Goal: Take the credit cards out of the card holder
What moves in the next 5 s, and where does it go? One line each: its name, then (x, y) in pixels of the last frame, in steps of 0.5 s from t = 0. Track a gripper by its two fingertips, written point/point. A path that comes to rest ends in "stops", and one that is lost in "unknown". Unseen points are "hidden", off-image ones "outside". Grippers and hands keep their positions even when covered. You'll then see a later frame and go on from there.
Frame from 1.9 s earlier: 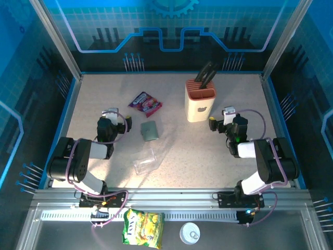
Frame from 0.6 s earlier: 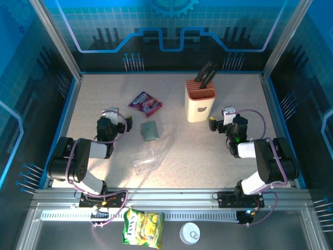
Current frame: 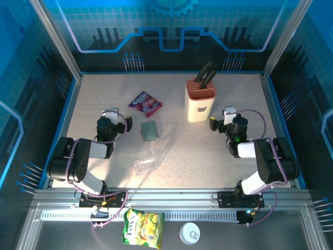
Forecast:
clear plastic tray: (145, 161) (145, 161) (145, 161) (145, 161) (145, 161) (145, 161) (145, 161) (145, 161) (145, 161) (155, 155) (166, 147)
robot's left gripper: (111, 116)/(128, 117) (111, 112)/(129, 113) (113, 116)/(130, 114) (110, 119)/(126, 113) (106, 118)/(122, 112) (104, 121)/(120, 114) (102, 121)/(118, 114) (102, 121)/(118, 114) (101, 120)/(118, 114) (99, 122)/(116, 116) (113, 118)/(129, 112)
robot's right gripper: (213, 118)/(230, 114) (216, 112)/(235, 108) (203, 120)/(219, 118) (177, 142)/(189, 138) (160, 151)/(168, 148) (149, 152)/(154, 149) (150, 153)/(154, 151) (152, 153)/(155, 151) (152, 152)/(154, 152) (153, 152)/(154, 151) (162, 141)/(163, 141)

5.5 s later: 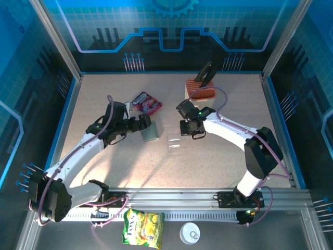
clear plastic tray: (178, 140) (180, 132) (181, 125) (181, 123) (181, 124) (181, 124) (181, 124) (179, 123) stops
cream and pink knife block: (200, 98) (198, 95) (198, 88) stops
robot's left gripper: (134, 126)/(149, 121) (136, 128)/(151, 123) (135, 130)/(151, 125) (134, 130)/(150, 125) (135, 130)/(150, 125) (142, 128)/(158, 124) (163, 119)/(174, 117) (159, 121)/(169, 119) (165, 125)/(175, 123) (167, 123)/(177, 121) (170, 115)/(178, 113)
robot's right gripper: (188, 131)/(188, 131) (191, 127)/(191, 127) (190, 118)/(190, 118) (190, 118)/(191, 118) (190, 119)/(193, 119) (188, 114)/(194, 114) (195, 120)/(201, 120) (201, 122)/(207, 122) stops

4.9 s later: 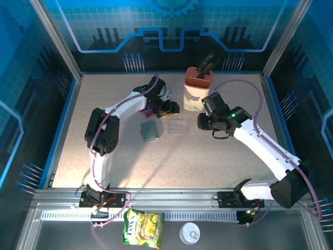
green card holder: (149, 131) (149, 131) (149, 131) (146, 134) (139, 141) (139, 143) (141, 145) (144, 147) (146, 150) (157, 157) (171, 158)
robot's left gripper: (169, 116)/(178, 114) (167, 116)/(175, 114) (162, 118)/(165, 117) (153, 126)/(159, 125) (135, 135)/(148, 134) (139, 146)/(154, 147) (138, 135)/(155, 139) (138, 144)/(155, 147) (141, 146)/(154, 150) (150, 151)/(164, 154) (164, 156)/(179, 156)
robot's right gripper: (201, 122)/(208, 122) (201, 122)/(207, 122) (201, 123)/(207, 123) (200, 124)/(207, 124) (202, 126)/(208, 126) (202, 127)/(209, 127) (202, 127)/(209, 127) (203, 128)/(210, 128) (203, 129)/(210, 129) (204, 131)/(211, 131) (205, 136)/(212, 135)

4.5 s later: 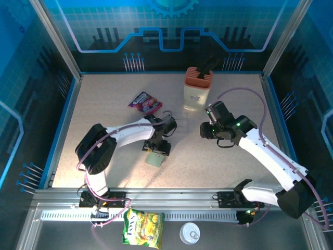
green card holder: (157, 157) (171, 158) (177, 159) stops
robot's left gripper: (150, 151)/(164, 155) (164, 156)/(179, 156) (168, 158)/(183, 156) (165, 150)/(178, 147) (167, 157)/(169, 156) (169, 157)/(169, 157) (169, 156)/(169, 156) (168, 157)/(168, 157) (170, 160)/(170, 160) stops
robot's right gripper: (204, 131)/(211, 131) (205, 136)/(212, 135) (205, 138)/(212, 138) (198, 145)/(205, 145) (187, 154)/(193, 154) (179, 158)/(184, 157) (175, 157)/(181, 156) (176, 159)/(181, 158) (178, 159)/(181, 158) stops

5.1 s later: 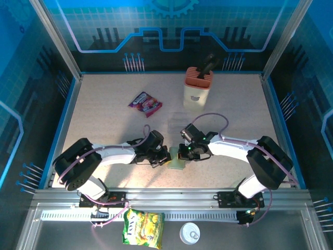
robot's left gripper: (170, 161)/(170, 161) (170, 161)/(170, 161) (172, 160)/(172, 160) (171, 159)/(171, 159) (174, 149)/(174, 149) (173, 152)/(173, 152) (174, 153)/(174, 153) (172, 153)/(172, 153) (171, 153)/(171, 153) (174, 154)/(174, 154) (170, 157)/(170, 157)
robot's right gripper: (180, 158)/(180, 158) (181, 158)/(181, 158) (185, 157)/(185, 157) (192, 158)/(192, 158) (184, 153)/(187, 153) (179, 155)/(182, 155) (181, 157)/(183, 157) (184, 156)/(184, 156) (193, 159)/(193, 159) (188, 161)/(192, 161) (178, 163)/(184, 163)

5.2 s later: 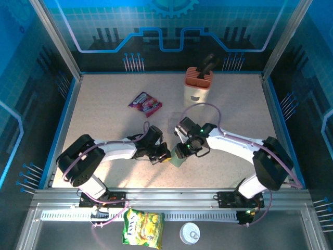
green card holder: (179, 156) (179, 156) (179, 156) (179, 156) (179, 157) (178, 159) (176, 165) hidden hidden hidden (174, 161)
robot's left gripper: (170, 158)/(170, 158) (170, 158)/(170, 158) (170, 158)/(170, 158) (170, 158)/(170, 158) (170, 158)/(170, 158) (170, 158)/(170, 158) (170, 158)/(170, 158) (171, 158)/(171, 158) (171, 157)/(171, 157) (168, 157)/(168, 157) (162, 161)/(163, 160)
robot's right gripper: (180, 155)/(185, 152) (179, 157)/(184, 152) (178, 158)/(183, 153) (179, 157)/(182, 154) (180, 156)/(181, 155) (180, 160)/(181, 160) (176, 167)/(176, 167) (172, 170)/(172, 170) (170, 174)/(170, 174) (173, 184)/(174, 183) (183, 164)/(183, 164)

